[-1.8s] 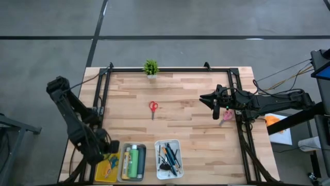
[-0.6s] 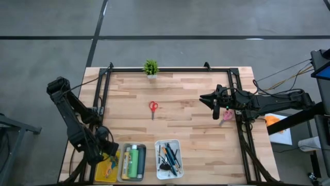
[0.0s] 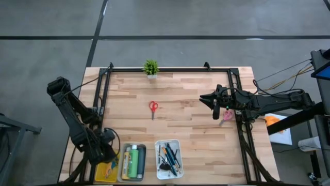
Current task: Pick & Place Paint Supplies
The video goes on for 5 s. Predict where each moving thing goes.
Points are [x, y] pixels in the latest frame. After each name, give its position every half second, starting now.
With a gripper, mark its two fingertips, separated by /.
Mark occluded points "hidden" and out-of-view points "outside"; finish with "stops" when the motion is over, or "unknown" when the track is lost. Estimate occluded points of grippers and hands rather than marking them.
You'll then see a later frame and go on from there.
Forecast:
robot's left gripper: [110, 145]/[113, 150] [108, 145]/[109, 151] [109, 145]/[110, 150] [109, 147]/[110, 149] [110, 149]/[110, 149] [108, 152]/[108, 152] [105, 150]/[105, 150] [104, 154]/[104, 154] [106, 159]/[106, 160] [108, 156]/[108, 156] [108, 155]/[109, 157]

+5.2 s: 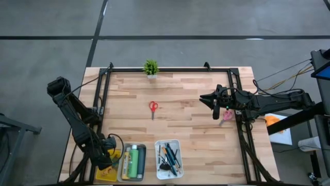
red scissors: [153, 109] [153, 109] [153, 109] [153, 109] [153, 109] [153, 109] [153, 109] [152, 109] [150, 109] [133, 118] [118, 132]
robot's left gripper: [108, 155]/[109, 158] [108, 154]/[109, 158] [123, 131]/[127, 134] [136, 107]/[140, 108] [145, 104]/[149, 104] [147, 104]/[151, 104] [148, 105]/[151, 105] [149, 105]/[149, 105] [149, 102]/[149, 102] [129, 107]/[129, 107] [115, 126]/[115, 126]

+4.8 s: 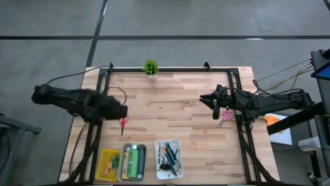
red scissors: [123, 124] [111, 143] [108, 155] [108, 164] [107, 168] [108, 168] [108, 167] [109, 167] stops
robot's left gripper: [120, 118]/[120, 118] [108, 137]/[108, 137] [103, 148]/[103, 148] [106, 153]/[106, 153] [107, 155]/[107, 155] [108, 155]/[108, 155] [109, 154]/[109, 154] [110, 155]/[111, 155] [109, 156]/[111, 158] [111, 151]/[113, 151] [134, 125]/[136, 125]

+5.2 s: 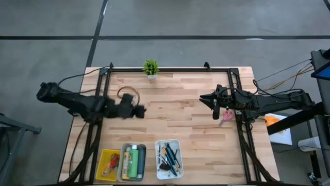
robot's left gripper: [144, 110]/[146, 110] [153, 101]/[155, 101] stops
robot's right gripper: [199, 99]/[200, 97] [199, 99]/[200, 97] [199, 99]/[200, 97] [199, 98]/[200, 96] [197, 112]/[197, 112] [210, 109]/[212, 109] [222, 113]/[225, 113] stops

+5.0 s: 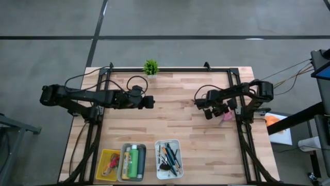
pink scissors: [226, 117] [223, 117] [221, 116] [221, 116] [213, 113] [200, 111] [182, 110] [173, 110] stops
robot's right gripper: [222, 115]/[224, 114] [216, 114]/[219, 114] [202, 109]/[205, 109] [217, 113]/[219, 112] [214, 113]/[217, 113] [195, 111]/[197, 111] [174, 110]/[176, 110] [163, 113]/[164, 112] [165, 109]/[167, 107] [174, 103]/[175, 102] [191, 108]/[192, 105]

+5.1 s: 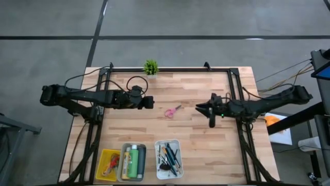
robot's left gripper: [152, 101]/[154, 101] [152, 101]/[154, 101] [152, 101]/[154, 101] [152, 101]/[154, 101] [152, 101]/[154, 102] [152, 103]/[154, 103] [156, 101]/[158, 102] [161, 108]/[163, 110] [163, 107]/[165, 108] [164, 110]/[166, 111] [165, 111]/[167, 112]
robot's right gripper: [194, 108]/[195, 106] [207, 113]/[206, 110] [212, 112]/[211, 109] [212, 113]/[211, 111] stops

